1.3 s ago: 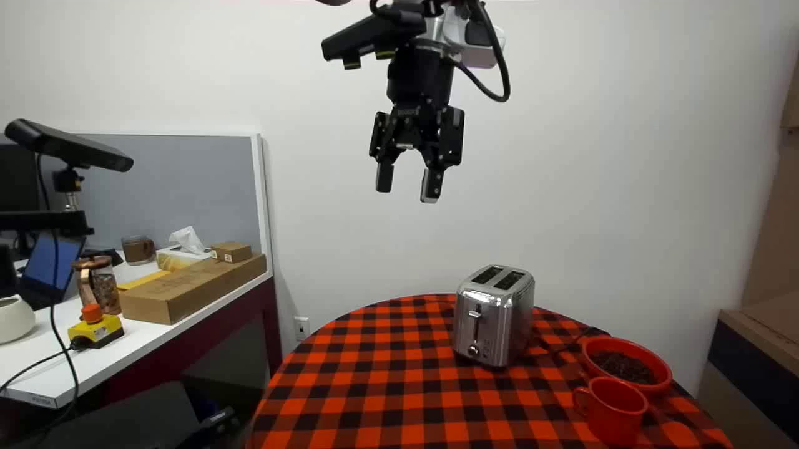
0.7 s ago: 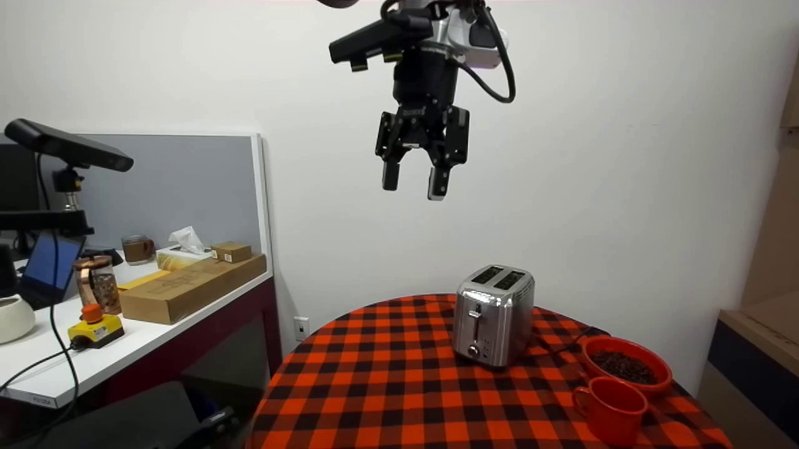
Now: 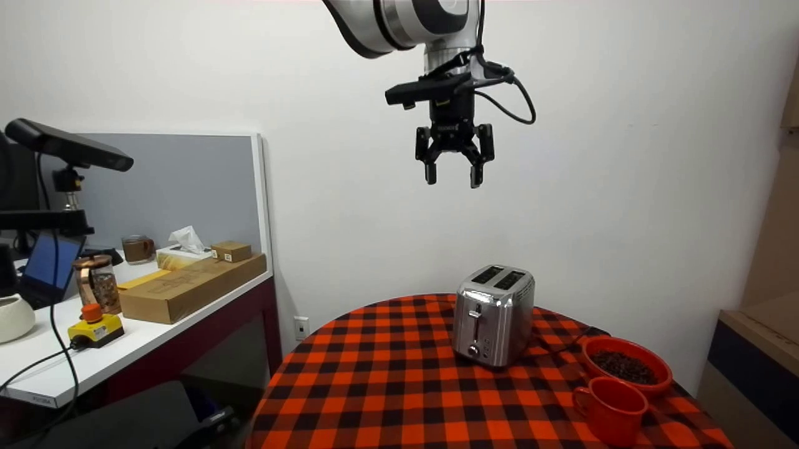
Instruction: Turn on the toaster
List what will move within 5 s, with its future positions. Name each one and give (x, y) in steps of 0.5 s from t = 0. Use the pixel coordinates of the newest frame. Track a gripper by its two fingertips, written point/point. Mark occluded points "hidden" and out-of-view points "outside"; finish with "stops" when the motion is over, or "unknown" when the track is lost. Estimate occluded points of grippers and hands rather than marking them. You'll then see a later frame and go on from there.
silver toaster lever: (474, 314) (474, 314) (474, 314) (474, 314) (474, 314) (475, 315) (475, 318) (476, 327) (475, 338) stops
gripper: (475, 188)/(435, 185) (486, 216)/(465, 214) (480, 245)/(479, 245) (477, 261)/(477, 261) (480, 273)/(479, 273) (473, 294)/(473, 294) (478, 309)/(477, 309) (478, 323)/(478, 323) (475, 338)/(475, 338) (476, 338)/(475, 338) (484, 334)/(463, 329)

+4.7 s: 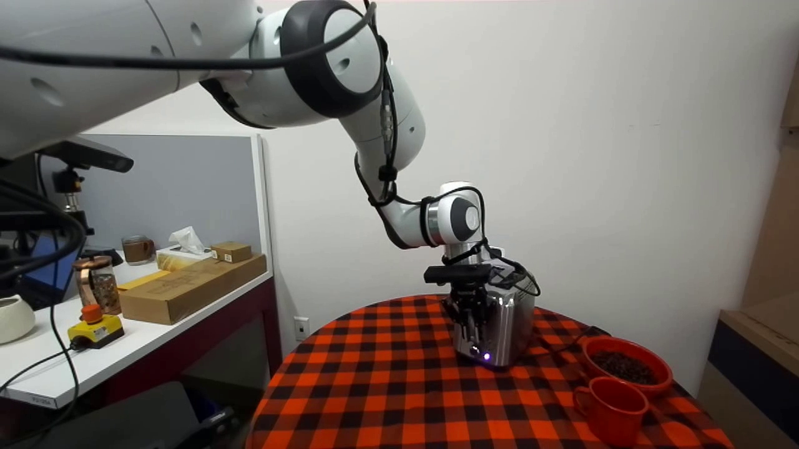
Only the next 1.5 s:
gripper: (478, 342)/(469, 341) (500, 308)/(468, 299) (518, 250)/(473, 241) (498, 218)/(449, 211)

